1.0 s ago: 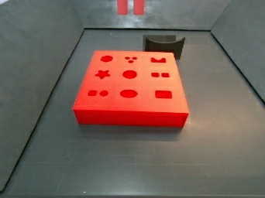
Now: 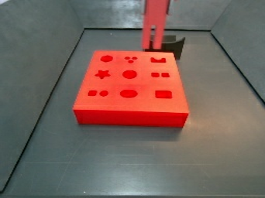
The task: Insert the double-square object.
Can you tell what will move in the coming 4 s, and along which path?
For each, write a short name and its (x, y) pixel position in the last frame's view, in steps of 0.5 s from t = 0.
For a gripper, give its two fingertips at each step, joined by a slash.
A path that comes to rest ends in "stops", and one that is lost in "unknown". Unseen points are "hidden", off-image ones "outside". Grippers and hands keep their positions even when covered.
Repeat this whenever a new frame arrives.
red double-square peg: (154, 23) (158, 34) (162, 45) (164, 53) (164, 54) (164, 55) (163, 56) (161, 63) (161, 71)
robot gripper: (144, 14)/(168, 15) (148, 27)/(172, 28) (152, 39)/(176, 41) (154, 48)/(178, 49) (154, 50)/(178, 50) (154, 51)/(177, 51) (153, 52)/(176, 53) (152, 61)/(174, 61) (152, 69)/(172, 70)

